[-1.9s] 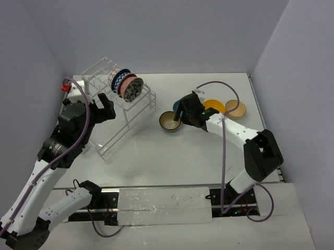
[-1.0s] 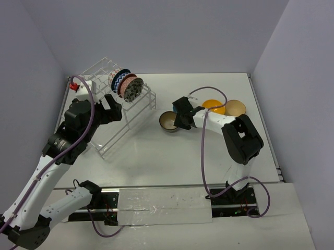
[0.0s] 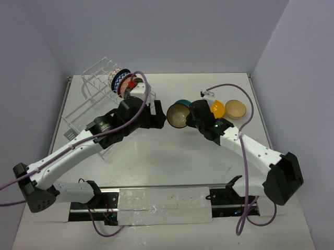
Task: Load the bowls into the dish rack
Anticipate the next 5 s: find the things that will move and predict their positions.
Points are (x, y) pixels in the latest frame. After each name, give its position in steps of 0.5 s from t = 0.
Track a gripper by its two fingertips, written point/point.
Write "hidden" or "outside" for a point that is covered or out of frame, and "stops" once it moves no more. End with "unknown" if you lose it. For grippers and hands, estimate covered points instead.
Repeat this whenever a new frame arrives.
brown patterned bowl: (178, 116) (186, 117) (187, 117) (188, 117) (188, 117) (179, 109) (158, 83) (102, 48) hidden hidden (107, 65)
robot's left gripper: (147, 115)/(165, 117) (163, 116)/(177, 118) (168, 114)/(176, 115) (172, 113)/(177, 114) (175, 114)/(176, 114) (171, 114)/(171, 114) (149, 84)/(150, 84) (88, 42)/(89, 42) (94, 48)/(94, 48) (97, 59)/(97, 59) (101, 59)/(101, 59)
robot's right gripper: (188, 117)/(190, 118) (194, 117)/(196, 118) (195, 118)/(197, 119) (196, 118)/(198, 118) (196, 117)/(198, 118) (189, 112)/(205, 117) (198, 111)/(213, 116) (199, 114)/(215, 118) (196, 117)/(214, 120) stops

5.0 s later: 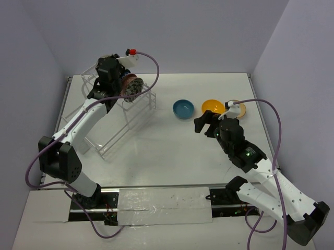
brown patterned bowl: (107, 65) (109, 67) (110, 68) hidden hidden hidden hidden hidden (112, 74) stops
robot's left gripper: (101, 59)/(102, 59) (104, 61)/(104, 61) (104, 63)/(105, 64) (101, 61)/(106, 65) (105, 63)/(107, 65) (109, 64)/(112, 66) (112, 64)/(115, 66) (102, 50)/(121, 56) (88, 68)/(112, 66) (99, 104)/(119, 104) (102, 104)/(121, 104)
robot's right gripper: (196, 119)/(213, 123) (196, 120)/(213, 123) (197, 120)/(213, 123) (196, 120)/(213, 123) (197, 120)/(213, 124) (197, 120)/(213, 124) (197, 120)/(214, 124) (197, 120)/(213, 124) (198, 117)/(214, 125) (184, 110)/(199, 117) (182, 111)/(192, 118)

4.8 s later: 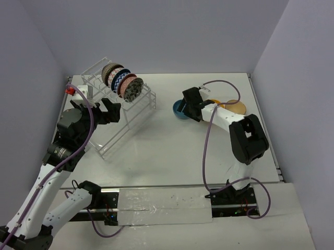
blue bowl: (183, 109) (181, 111) (178, 112) (185, 113) (189, 110) (191, 110) (188, 109) (168, 94) (111, 57) hidden hidden
robot's left gripper: (100, 104)/(120, 104) (104, 104)/(123, 104) (113, 106)/(130, 107) (135, 106)/(151, 108) (165, 103)/(181, 106) (175, 107)/(185, 110) (178, 106)/(178, 106) (163, 95)/(163, 96) (90, 49)/(90, 49) (82, 45)/(82, 45) (87, 52)/(87, 52)
robot's right gripper: (181, 109)/(194, 116) (184, 112)/(190, 117) (187, 116)/(188, 117) (194, 114)/(195, 114) (199, 111)/(199, 112) (201, 112)/(202, 112) (200, 112)/(202, 112) (196, 111)/(211, 115) (194, 119)/(210, 122) (193, 122)/(209, 124) (193, 123)/(209, 125)

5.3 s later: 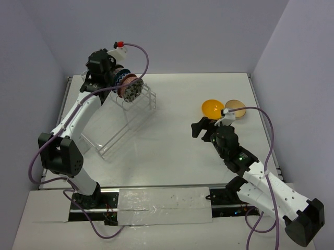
blue bowl: hidden (101, 62) (103, 63) (106, 67) (107, 70) hidden hidden hidden (108, 71) stops
robot's left gripper: (92, 58)/(92, 58) (95, 57)/(95, 57) (97, 58)/(97, 58) (100, 62)/(100, 62) (100, 63)/(103, 65) (98, 61)/(105, 67) (93, 55)/(107, 63) (76, 51)/(103, 52) (89, 85)/(111, 82) (91, 103)/(112, 102) (98, 103)/(118, 104)
robot's right gripper: (193, 124)/(209, 126) (193, 123)/(209, 126) (193, 123)/(209, 126) (193, 124)/(209, 126) (194, 124)/(210, 127) (194, 124)/(210, 127) (195, 124)/(210, 127) (200, 124)/(215, 129) (222, 117)/(234, 129) (236, 112)/(242, 126) (238, 113)/(241, 123)

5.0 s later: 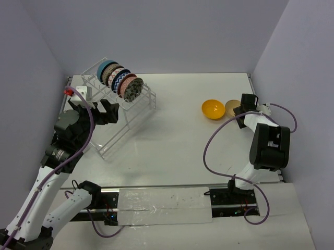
tan bowl: (235, 109) (235, 110) (229, 110) (205, 107) (193, 113) (188, 115) (188, 116) (188, 116) (181, 118) (158, 109) (118, 111)
robot's left gripper: (98, 103)/(118, 104) (105, 104)/(124, 105) (120, 103)/(137, 105) (156, 109)/(174, 113) (167, 111)/(180, 114) (173, 114)/(179, 115) (174, 114)/(177, 114) (175, 114)/(176, 114) (169, 114)/(169, 114) (142, 106)/(143, 106) (103, 112)/(104, 112)
robot's right gripper: (238, 113)/(242, 123) (239, 117)/(239, 118) (239, 114)/(239, 115) (212, 112)/(213, 113) (200, 117)/(201, 117) (197, 118)/(198, 118) (197, 118)/(198, 118) (197, 118)/(198, 118) (185, 110)/(200, 115) (192, 113)/(207, 117) (194, 115)/(210, 120)

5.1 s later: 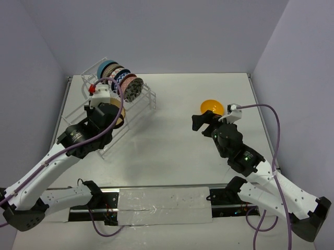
brown patterned bowl: (112, 74) (112, 74) (112, 74) (112, 74) (112, 74) (112, 74) (114, 72) (114, 72) (115, 72) (117, 71) (119, 70)
blue bowl: (108, 71) (108, 71) (108, 71) (108, 71) (108, 71) (108, 71) (109, 70) (109, 70) (110, 70) (111, 69) (113, 67)
tan bowl: (113, 111) (91, 108) (81, 105) (79, 107) (79, 112) (81, 110) (84, 109) (85, 112) (85, 114) (87, 114) (89, 113)
white wire dish rack: (111, 108) (111, 108) (111, 108) (111, 108) (111, 108) (111, 108) (112, 106) (112, 106) (113, 106) (114, 105) (116, 104)
robot's left gripper: (97, 112)/(98, 111) (75, 108)/(76, 108) (69, 105)/(70, 105) (72, 103)/(73, 103) (75, 107)/(76, 107) (78, 104)/(79, 104) (83, 103)/(83, 104) (83, 106)/(83, 106) (84, 108)/(85, 108) (87, 107)/(87, 107) (90, 103)/(90, 104)
robot's right gripper: (194, 116)/(210, 120) (196, 120)/(212, 124) (200, 123)/(216, 127) (203, 124)/(218, 128) stops

